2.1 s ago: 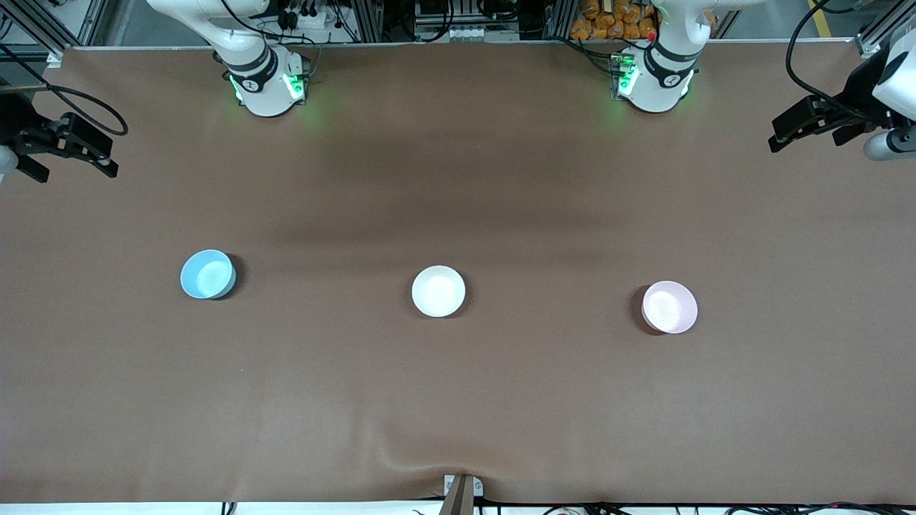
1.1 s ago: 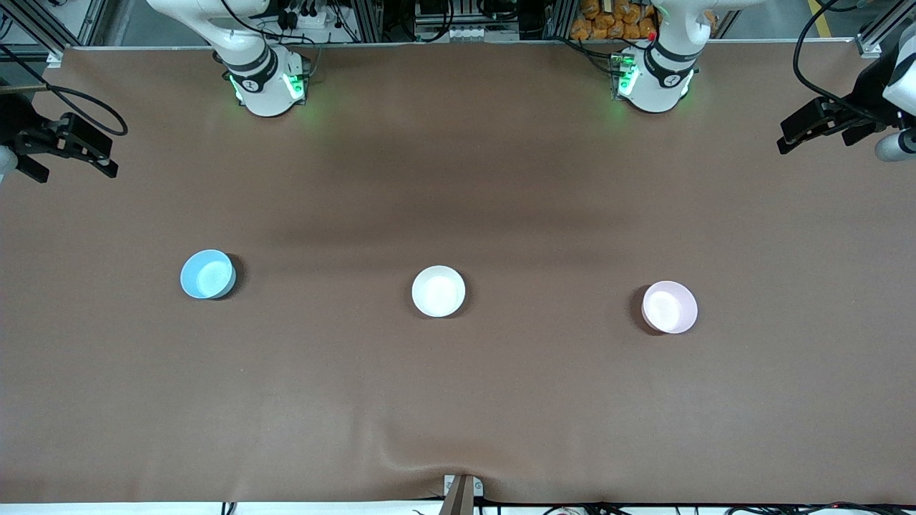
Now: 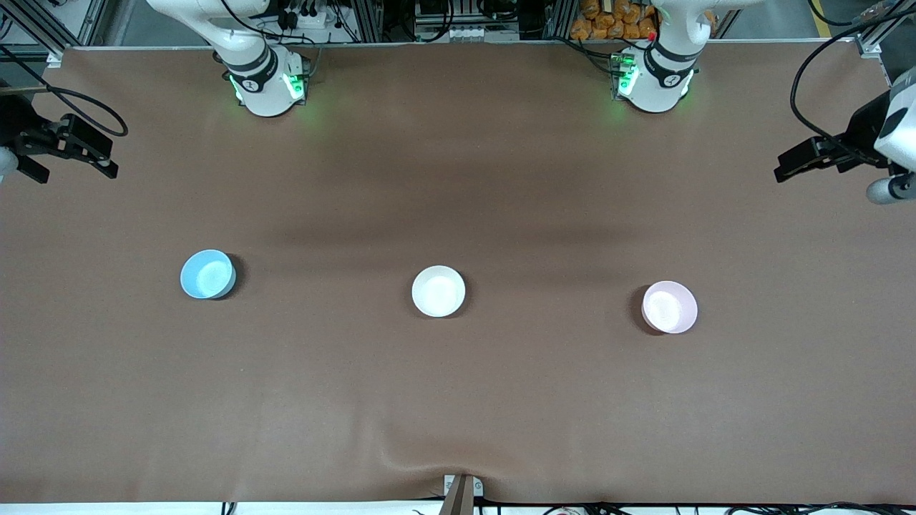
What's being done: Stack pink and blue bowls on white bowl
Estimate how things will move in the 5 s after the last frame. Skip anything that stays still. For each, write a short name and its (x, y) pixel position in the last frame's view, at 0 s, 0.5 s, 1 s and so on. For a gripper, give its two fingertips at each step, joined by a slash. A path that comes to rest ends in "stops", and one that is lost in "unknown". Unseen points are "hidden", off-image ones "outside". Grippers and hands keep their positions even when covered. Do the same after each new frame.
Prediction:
pink bowl: (670, 308) (670, 308) (670, 308) (670, 308) (670, 308) (670, 308) (670, 308) (670, 308) (671, 307) (666, 303) (626, 288)
robot's left gripper: (779, 178)/(834, 168) (746, 209)/(798, 202) (722, 242)/(769, 234) (712, 264)/(754, 255) (696, 286)/(735, 278) (689, 290)/(727, 282) (688, 292)/(724, 284) (682, 294)/(717, 286) (681, 300)/(701, 296) (691, 301)/(692, 301) (647, 278)/(648, 278)

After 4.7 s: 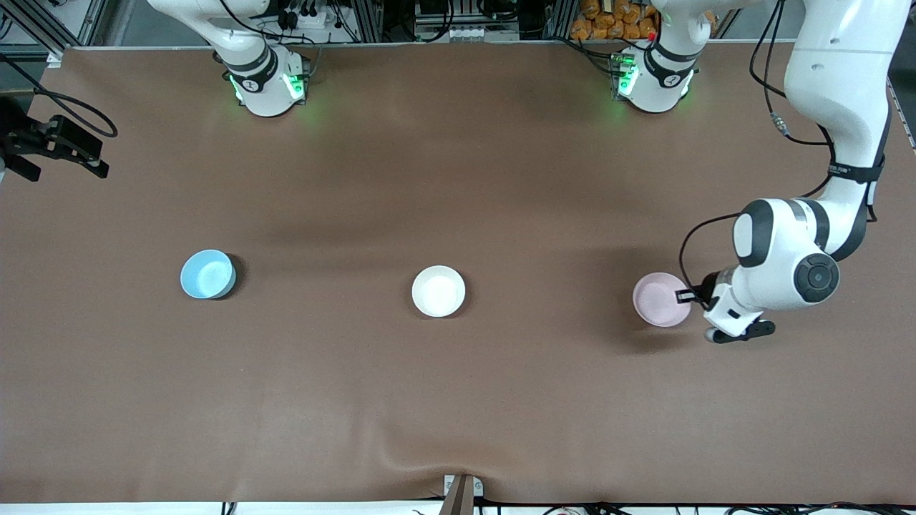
pink bowl: (661, 299) (593, 277) (512, 261) (483, 268) (455, 276) (437, 283) stops
robot's left gripper: (681, 295)/(682, 295) (614, 268)/(615, 268) (533, 251)/(534, 251) (474, 258)/(476, 257) (455, 267)/(456, 267) (455, 274)/(456, 273) (456, 274)/(457, 274) (451, 282)/(464, 277) (499, 291)/(539, 278) (628, 237)/(677, 222) (739, 189)/(795, 177)
robot's right gripper: (41, 176)/(104, 172) (41, 176)/(104, 173) (41, 176)/(104, 173) (40, 176)/(103, 173) (39, 176)/(102, 173) (39, 176)/(101, 173) (38, 176)/(101, 173) (39, 177)/(102, 174) (65, 198)/(123, 195) (123, 243)/(169, 241) (160, 254)/(196, 252)

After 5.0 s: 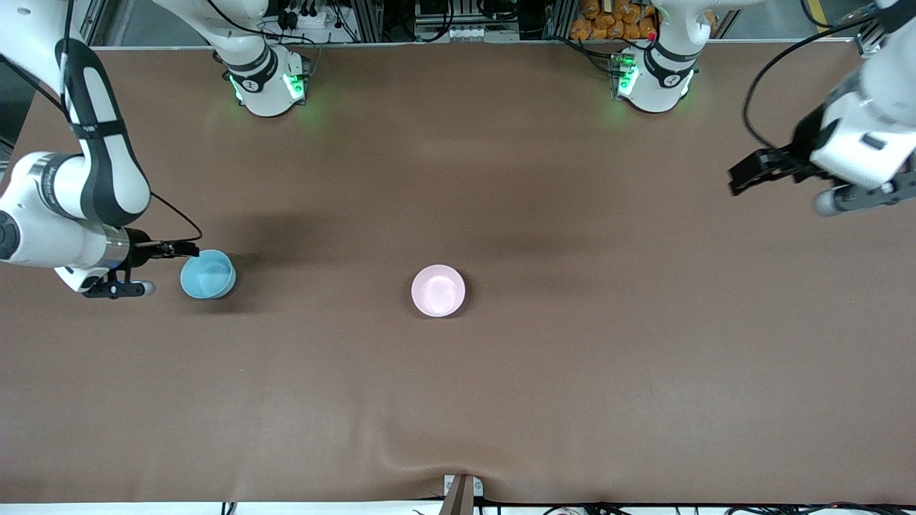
blue bowl: (208, 275) (208, 275) (208, 275) (209, 273) (212, 271) (231, 272) (302, 281) (389, 286) (427, 289) stops
robot's left gripper: (735, 190)/(790, 178) (765, 187)/(820, 175) (774, 187)/(829, 174) (771, 187)/(826, 175) (770, 187)/(825, 175) (771, 188)/(826, 175) (774, 185)/(829, 172) (774, 183)/(830, 172) (776, 182)/(832, 172) (778, 182)/(835, 171) (789, 181)/(846, 171)
robot's right gripper: (158, 254)/(195, 252) (159, 264)/(192, 262) (179, 269)/(193, 269) (182, 268)/(187, 268) (185, 268)/(186, 268) (194, 265)/(195, 265) (282, 267)/(282, 268) (370, 269)/(371, 270) (407, 271)/(408, 271) (414, 270)/(415, 270) (417, 273)/(417, 273)

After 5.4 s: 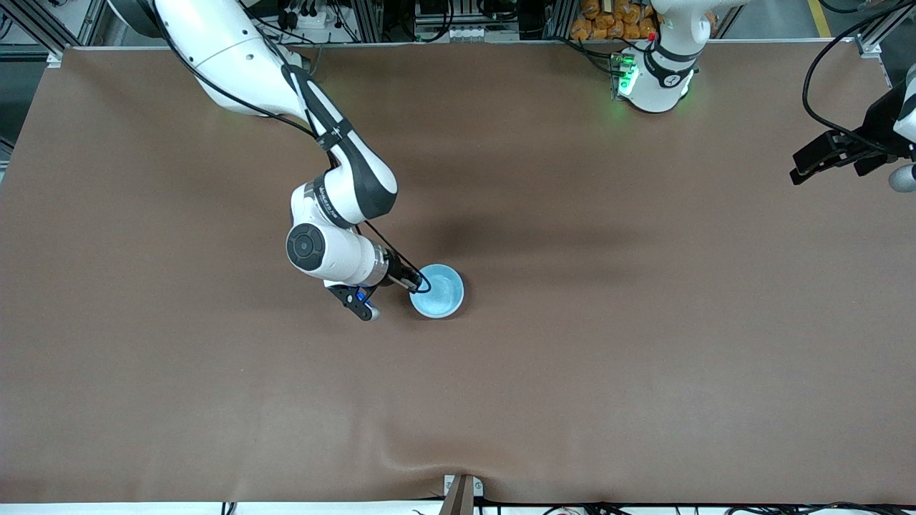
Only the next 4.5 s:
robot's left gripper: (795, 180)/(854, 171) (789, 179)/(848, 172) (783, 179)/(841, 172) (776, 178)/(835, 172) (780, 179)/(838, 173) (783, 178)/(841, 171) (784, 178)/(841, 171) (784, 176)/(842, 169) (789, 171)/(848, 164) (790, 168)/(850, 162)
robot's right gripper: (410, 272)/(418, 279) (370, 268)/(403, 291) (267, 295)/(306, 309) (152, 246)/(203, 250) (84, 184)/(144, 185) (85, 172)/(144, 171) (71, 183)/(132, 182) (59, 181)/(122, 181) stops

